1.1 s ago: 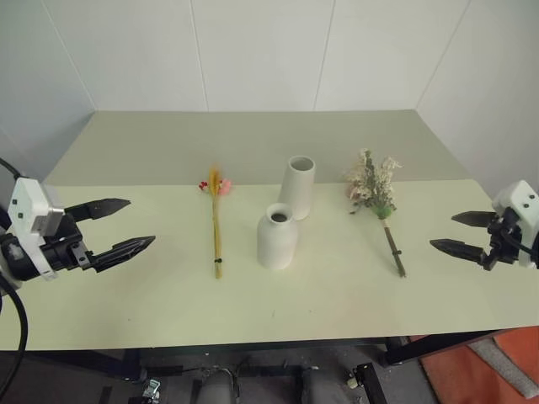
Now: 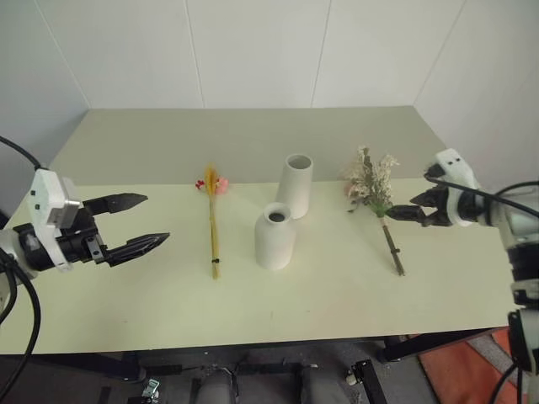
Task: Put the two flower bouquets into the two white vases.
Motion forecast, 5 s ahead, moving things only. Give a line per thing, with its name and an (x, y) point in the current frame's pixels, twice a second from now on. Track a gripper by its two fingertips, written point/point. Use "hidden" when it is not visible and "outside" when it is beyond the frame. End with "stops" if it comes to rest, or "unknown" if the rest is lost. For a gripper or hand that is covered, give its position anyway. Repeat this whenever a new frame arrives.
rose and white flower bouquet: (373, 199) (373, 199) (366, 197) (387, 35) (358, 46) (331, 69) (304, 91) (295, 102) (291, 106) stops
left gripper: (147, 198)/(170, 235) (152, 204)/(174, 240) (152, 211)/(174, 246) (146, 205)/(169, 242) (144, 204)/(168, 240) (141, 205)/(167, 240) (139, 206)/(166, 241) (179, 197)/(180, 221) (198, 200)/(192, 210) (213, 214)/(208, 220) (226, 220)/(221, 222)
right gripper: (409, 200)/(384, 213) (379, 215)/(372, 221) (378, 215)/(375, 218) (382, 65)/(377, 68) (352, 73)/(343, 78) (330, 103)/(315, 110) (308, 132)/(287, 141) (357, 150)/(333, 168) (392, 179)/(370, 201) (414, 188)/(394, 211) (434, 196)/(416, 220)

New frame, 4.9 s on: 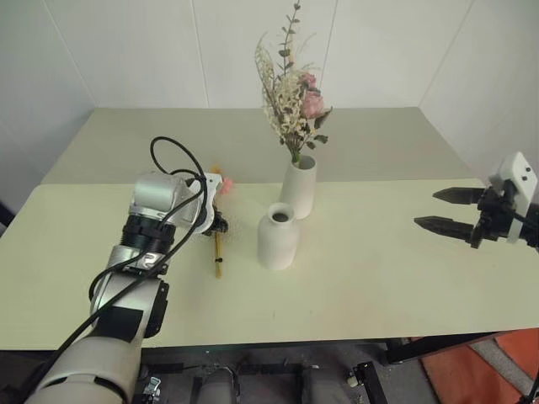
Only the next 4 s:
yellow wheat bouquet with pink flowers: (216, 212) (217, 177) (179, 56) (244, 84) (268, 113) (290, 140) (300, 157) stops
left gripper: (226, 225)/(221, 227) (228, 201)/(224, 203) (192, 71)/(195, 74) (254, 111)/(257, 114) (263, 135)/(268, 146) (267, 156)/(274, 177) (237, 173)/(246, 202) (169, 183)/(179, 221) (147, 193)/(156, 233)
right gripper: (432, 195)/(414, 220) (444, 197)/(424, 222) (457, 204)/(442, 231) (455, 208)/(445, 246) (457, 207)/(446, 246) (460, 207)/(448, 246) (461, 204)/(447, 244) (458, 200)/(443, 238) (456, 198)/(442, 236)

